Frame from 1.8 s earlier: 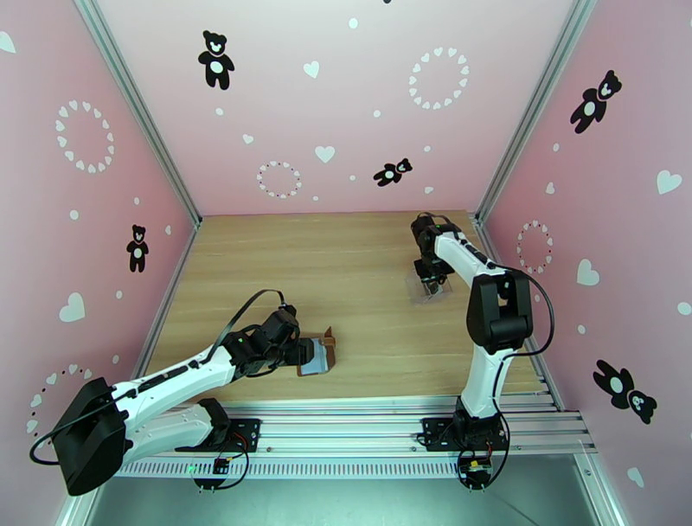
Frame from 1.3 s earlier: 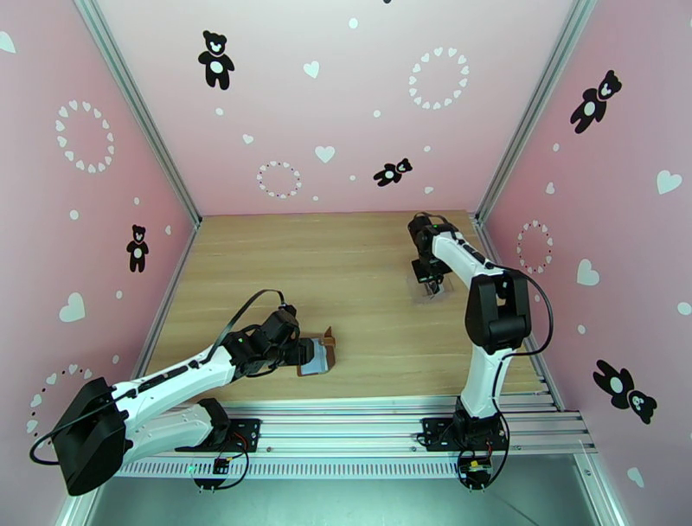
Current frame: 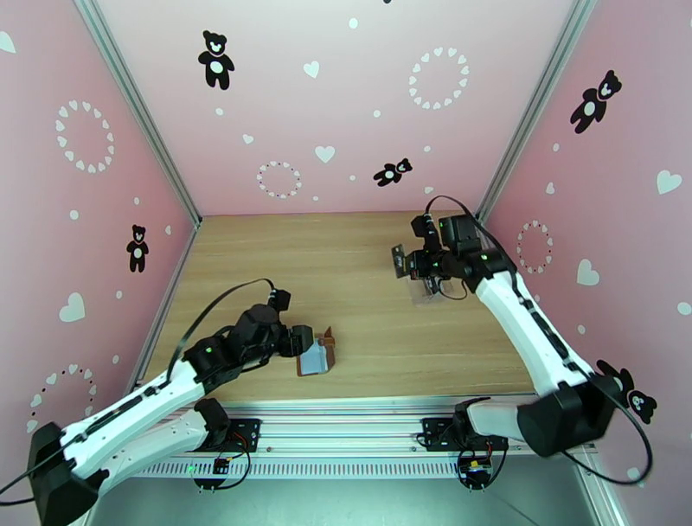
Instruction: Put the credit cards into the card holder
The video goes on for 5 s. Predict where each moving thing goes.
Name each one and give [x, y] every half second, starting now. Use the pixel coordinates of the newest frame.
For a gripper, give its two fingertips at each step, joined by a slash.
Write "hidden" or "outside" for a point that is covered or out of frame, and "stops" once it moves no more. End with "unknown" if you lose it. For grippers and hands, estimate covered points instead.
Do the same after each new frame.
black credit card: [399, 261] [367, 281] [335, 301] [336, 310] [338, 320] [338, 328] [333, 333] [328, 339] [321, 340] [327, 342] [334, 345]
left gripper: [313, 336]/[313, 343] [321, 325]/[323, 334] [329, 315]/[334, 326] [331, 319]/[334, 325] [333, 329]/[336, 334] [327, 337]/[331, 342] [311, 343]/[313, 349] [294, 348]/[296, 355] [294, 351]/[295, 358] [300, 354]/[301, 360] [304, 356]/[305, 361]
right gripper: [403, 261]/[404, 265] [377, 281]/[376, 286] [350, 302]/[348, 306] [350, 307]/[347, 315] [351, 316]/[348, 325] [349, 324]/[346, 333] [341, 330]/[339, 336] [333, 335]/[333, 340] [325, 336]/[326, 340] [329, 337]/[330, 341] [336, 339]/[337, 343]

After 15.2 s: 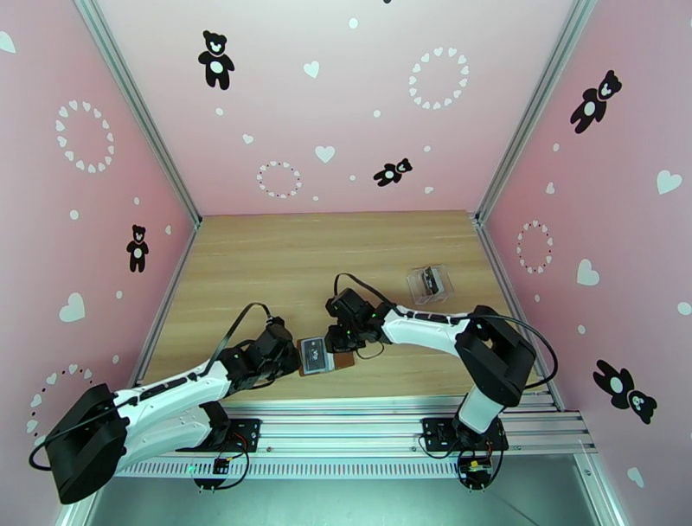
black credit card: [314, 355] [314, 355] [314, 355] [314, 354] [315, 353] [315, 353] [316, 351] [323, 348] [332, 349] [337, 350] [337, 350]
left gripper: [298, 355]/[299, 364] [298, 358]/[299, 367] [298, 358]/[299, 367] [298, 355]/[301, 364] [303, 351]/[305, 361] [310, 350]/[310, 359] [316, 349]/[316, 357] [325, 344]/[325, 351] [337, 342]/[337, 349] [336, 341]/[336, 347] [314, 344]/[314, 352]
right gripper: [325, 343]/[328, 351] [322, 346]/[324, 353] [321, 347]/[323, 354] [322, 347]/[324, 354] [322, 347]/[324, 354] [322, 347]/[324, 354] [323, 347]/[325, 353] [331, 343]/[333, 350] [354, 336]/[356, 343] [373, 320]/[376, 327] [395, 290]/[400, 296]

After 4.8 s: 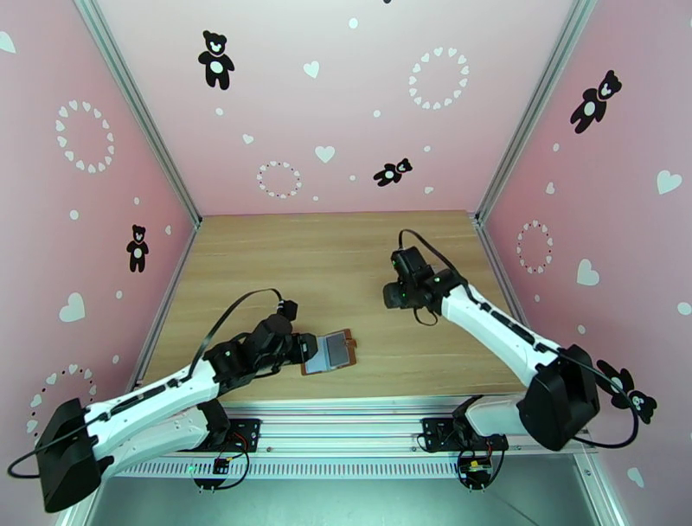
left gripper: [317, 342]/[317, 350] [309, 347]/[310, 355] stops
right gripper: [384, 293]/[387, 301] [412, 286]/[420, 288] [423, 281]/[432, 281] [424, 283]/[432, 283] [424, 282]/[433, 282] [427, 280]/[434, 280] [430, 280]/[438, 280] [431, 279]/[439, 279] [430, 278]/[439, 278] [429, 282]/[439, 282] [422, 282]/[430, 282]

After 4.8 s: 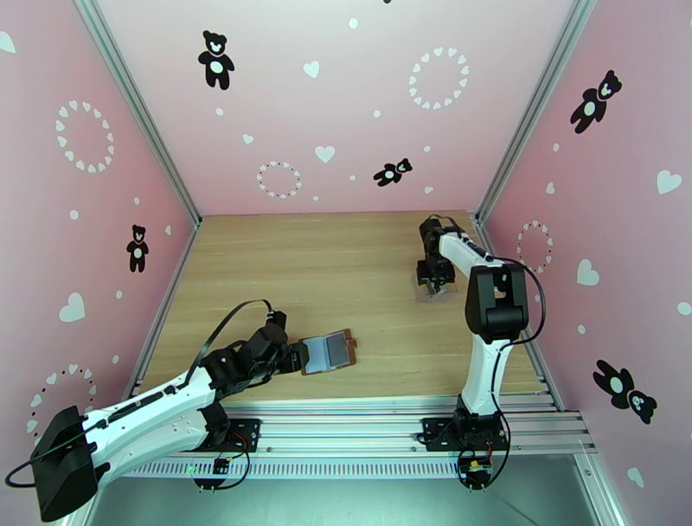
clear plastic card stand: [435, 285] [427, 285] [420, 285] [422, 285] [426, 285] stops
black VIP credit card: [432, 282] [425, 282] [417, 282] [418, 282] [422, 282] [425, 280] [402, 281] [378, 281] [354, 285] [337, 315] [334, 322]
left gripper: [308, 352]/[309, 359] [308, 352]/[309, 359] [308, 352]/[309, 359] [308, 352]/[309, 359] [308, 352]/[309, 359] [308, 352]/[309, 359] [310, 343]/[315, 351] [312, 334]/[320, 342] [315, 325]/[326, 334] [323, 322]/[331, 332] [325, 324]/[329, 328]
right gripper: [425, 282]/[434, 282] [419, 281]/[426, 281] [413, 279]/[419, 279] [416, 278]/[420, 278] [420, 278]/[424, 278] [423, 275]/[426, 275] [404, 276]/[406, 277] [383, 277]/[384, 279] [363, 282]/[363, 285] [348, 308]/[347, 311] [345, 313]/[344, 318]

